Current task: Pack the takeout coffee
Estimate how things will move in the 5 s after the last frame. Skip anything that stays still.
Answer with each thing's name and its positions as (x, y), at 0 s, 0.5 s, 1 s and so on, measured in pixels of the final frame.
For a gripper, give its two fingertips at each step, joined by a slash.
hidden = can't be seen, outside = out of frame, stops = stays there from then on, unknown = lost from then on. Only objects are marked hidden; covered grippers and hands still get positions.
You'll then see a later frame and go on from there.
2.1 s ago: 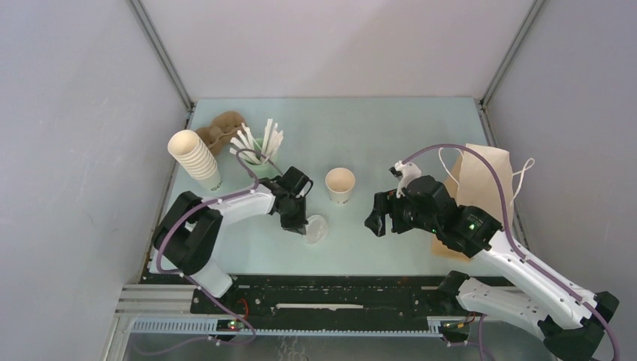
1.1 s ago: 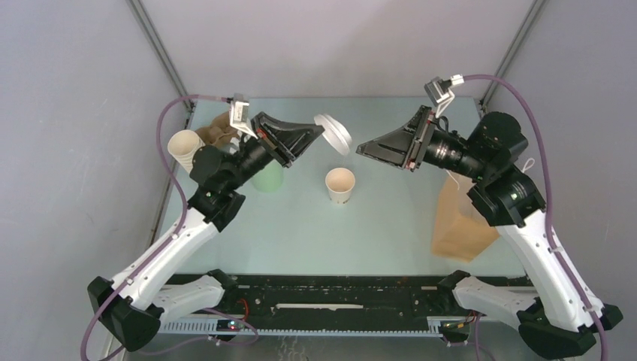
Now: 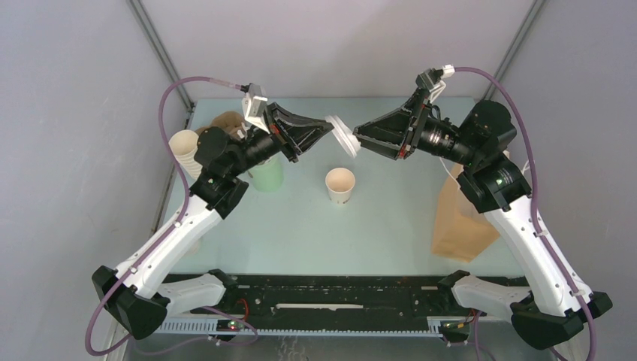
white plastic lid: (343, 136) (342, 137) (341, 136) (341, 135) (343, 135) (347, 141) (340, 164) (337, 178) stops
robot's left gripper: (333, 123)/(333, 123) (332, 123)/(332, 123) (332, 124)/(332, 124) (333, 121)/(333, 121) (325, 114)/(335, 125) (272, 134)/(294, 140) (265, 152)/(290, 156) (263, 154)/(289, 159) (263, 155)/(289, 161) (266, 156)/(292, 162) (269, 156)/(294, 162)
robot's right gripper: (355, 129)/(356, 139) (350, 132)/(352, 144) (349, 132)/(351, 143) (348, 132)/(349, 143) (349, 130)/(350, 141) (348, 140)/(361, 145) (334, 173)/(355, 163) (333, 179)/(352, 167) (332, 183)/(350, 170) stops

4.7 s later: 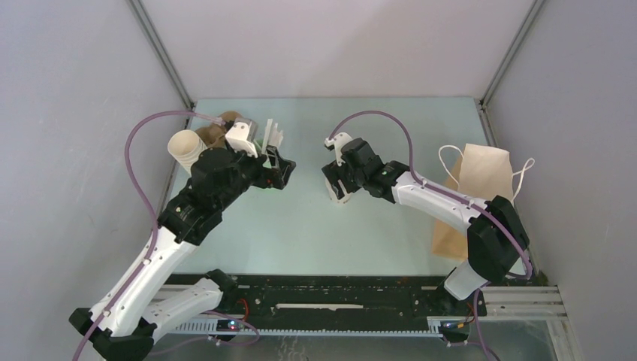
robot's left gripper: (268, 156)/(293, 162) (269, 157)/(295, 162) (270, 157)/(296, 163) (283, 153)/(308, 158) (320, 174)/(338, 172) (320, 190)/(332, 181) (324, 195)/(333, 179) (325, 190)/(332, 176) (327, 189)/(331, 180) stops
robot's right gripper: (334, 188)/(353, 174) (334, 184)/(354, 171) (335, 184)/(355, 170) (337, 176)/(360, 169) (351, 173)/(368, 180) (353, 172)/(366, 182) (351, 172)/(363, 183) (348, 174)/(359, 184) (345, 178)/(355, 187) (345, 179)/(355, 188) (347, 185)/(355, 193)

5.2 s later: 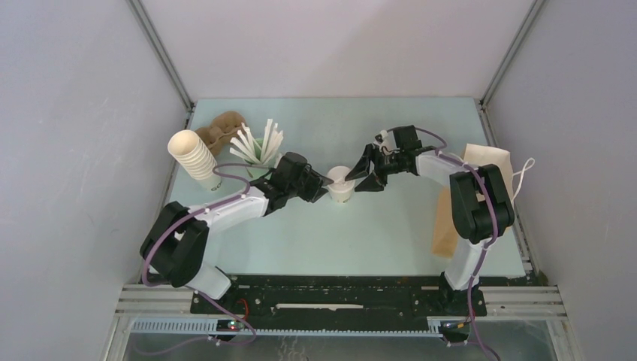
robot's left gripper: (327, 189)/(331, 181) (329, 189)/(333, 182) (329, 189)/(334, 181) (330, 188)/(335, 181) (330, 189)/(334, 181) (330, 189)/(335, 182) (330, 189)/(335, 182) (330, 189)/(335, 182) (328, 190)/(335, 182) (320, 179)/(339, 168) (269, 170)/(292, 167)
robot's right gripper: (347, 178)/(356, 188) (350, 178)/(357, 188) (346, 170)/(354, 183) (348, 171)/(357, 184) (340, 166)/(352, 178) (346, 168)/(361, 181) (348, 187)/(360, 198) (347, 180)/(359, 192) (346, 181)/(360, 193) (347, 168)/(362, 178) (342, 203)/(364, 199)

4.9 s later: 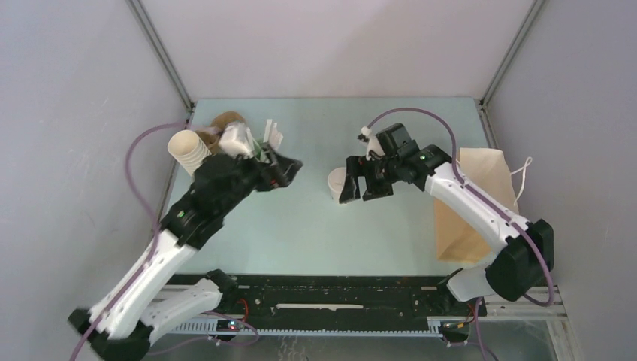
white plastic lid: (342, 180) (342, 180) (342, 180) (343, 180) (343, 180) (347, 176) (379, 154) (399, 141) stops
white paper cup: (342, 186) (342, 186) (342, 186) (342, 186) (342, 186) (347, 182) (379, 161) (399, 148) stops
robot's left gripper: (278, 166)/(301, 162) (263, 191)/(287, 186) (264, 190)/(289, 186) (266, 189)/(291, 187) (266, 190)/(292, 187) (266, 189)/(292, 187) (266, 189)/(292, 186) (267, 184)/(293, 182) (265, 174)/(291, 172) (215, 123)/(243, 111) (208, 87)/(231, 76)
robot's right gripper: (342, 199)/(364, 197) (339, 210)/(365, 202) (325, 182)/(352, 174) (332, 179)/(359, 171) (332, 182)/(357, 174) (334, 180)/(357, 173) (378, 146)/(402, 146) (389, 140)/(413, 141) (386, 136)/(413, 138) (365, 153)/(394, 149) (387, 172)/(417, 170)

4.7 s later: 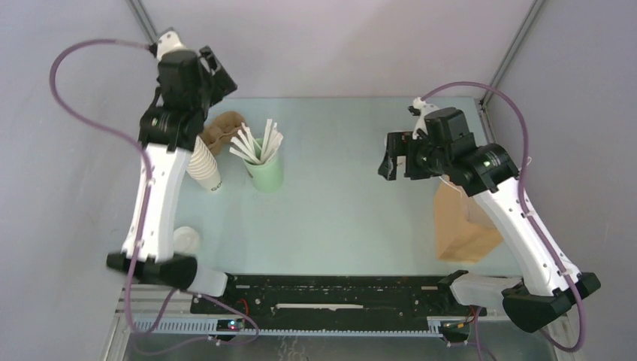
robot's left gripper: (201, 92)/(226, 76) (218, 100)/(237, 93) (235, 105)/(245, 100) (239, 116)/(248, 111) (240, 120)/(248, 115) (237, 121)/(245, 116) (240, 120)/(241, 119) (241, 120)/(242, 119) (248, 114)/(250, 113) stops
robot's right gripper: (381, 170)/(411, 168) (384, 180)/(414, 173) (396, 175)/(428, 172) stops

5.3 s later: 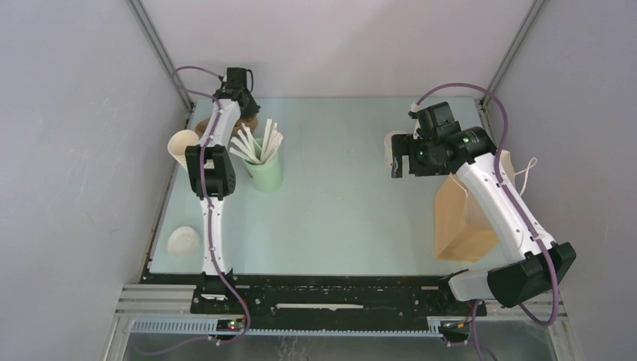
robot's left gripper: (253, 115)/(255, 114) (252, 114)/(254, 113) (247, 105)/(251, 103) (247, 112)/(254, 108) (250, 117)/(255, 115) (252, 120)/(255, 118) (254, 117)/(254, 117) (252, 113)/(252, 113) (243, 98)/(246, 96) (224, 115)/(236, 108) (216, 130)/(232, 123)

